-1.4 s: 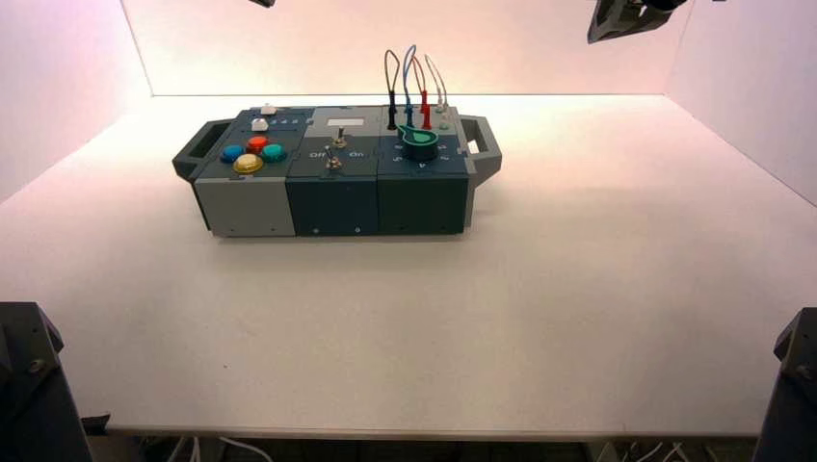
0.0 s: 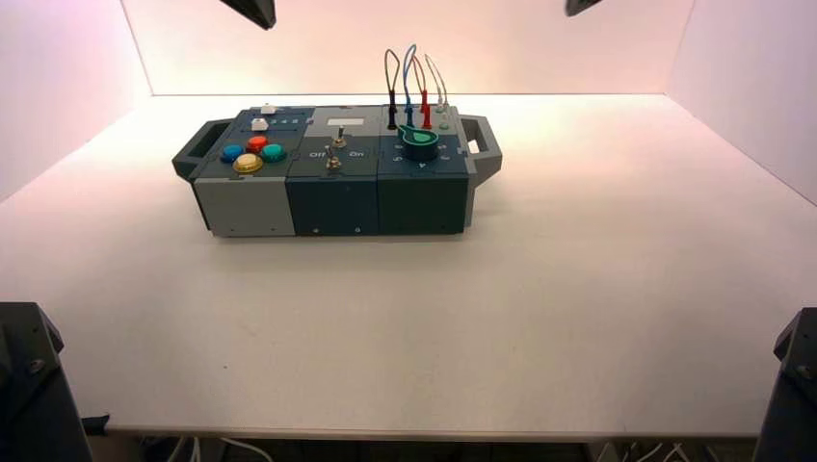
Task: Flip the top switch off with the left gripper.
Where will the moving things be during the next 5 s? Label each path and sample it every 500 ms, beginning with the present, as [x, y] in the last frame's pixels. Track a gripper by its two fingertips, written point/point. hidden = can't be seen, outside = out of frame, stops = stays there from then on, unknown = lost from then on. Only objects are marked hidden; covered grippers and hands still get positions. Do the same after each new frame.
left gripper: [266, 29]/[271, 28] [288, 55]/[293, 54] [311, 80]/[316, 79] [318, 93]/[323, 92] [320, 103]/[325, 102] [332, 114]/[337, 112] [347, 129]/[352, 128] [349, 133]/[354, 131] [330, 116]/[335, 115] [312, 100]/[317, 99] [297, 87]/[303, 86]
right gripper: [567, 14]/[571, 17] [541, 44]/[545, 46] [515, 74]/[520, 76] [490, 104]/[495, 104] [466, 133]/[470, 133] [467, 138]/[471, 138] [467, 138]/[471, 138] [467, 138]/[471, 138] [470, 123]/[474, 123] [474, 108]/[477, 108] [476, 96]/[480, 96]

